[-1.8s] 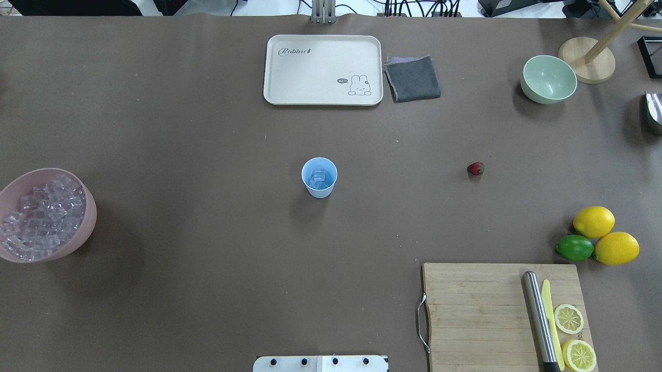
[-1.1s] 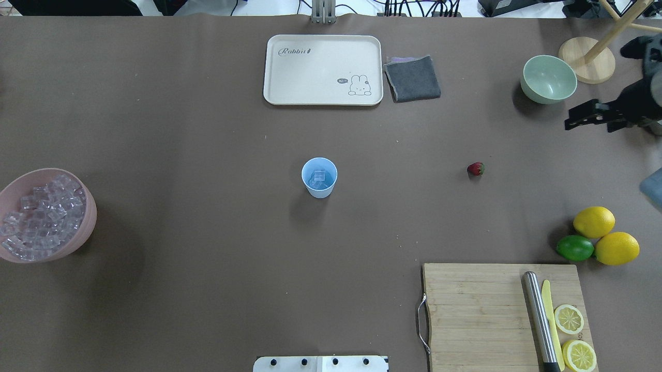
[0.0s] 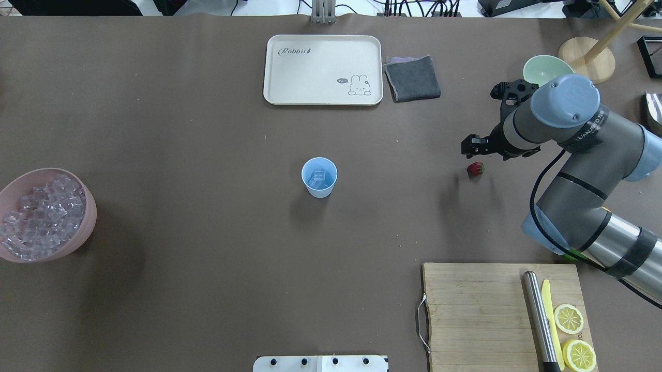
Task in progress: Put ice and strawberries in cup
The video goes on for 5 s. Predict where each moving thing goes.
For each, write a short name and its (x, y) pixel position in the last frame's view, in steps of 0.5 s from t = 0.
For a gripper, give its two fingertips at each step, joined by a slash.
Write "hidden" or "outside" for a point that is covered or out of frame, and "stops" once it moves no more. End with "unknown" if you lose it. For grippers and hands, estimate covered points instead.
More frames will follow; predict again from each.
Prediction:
red strawberry: (476, 168) (476, 168) (476, 168) (458, 153) (436, 133) (396, 123) hidden hidden hidden (324, 184) (324, 184)
robot's right gripper: (469, 154)/(503, 156) (466, 159)/(498, 161) (464, 164)/(491, 165) (468, 165)/(482, 165) (444, 128)/(458, 131) (390, 114)/(405, 118) (328, 130)/(343, 134) (308, 144)/(323, 148) (308, 147)/(329, 153) (301, 145)/(341, 156) (363, 139)/(405, 148)

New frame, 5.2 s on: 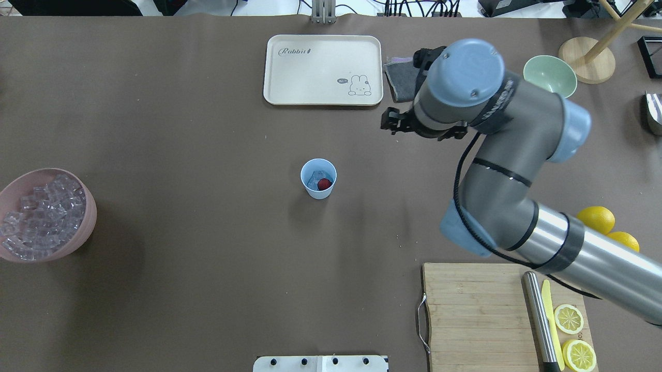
robot's right gripper: (393, 130)/(435, 136) (482, 116)/(526, 113) (606, 134)/(649, 127) outside outside outside outside outside outside outside outside

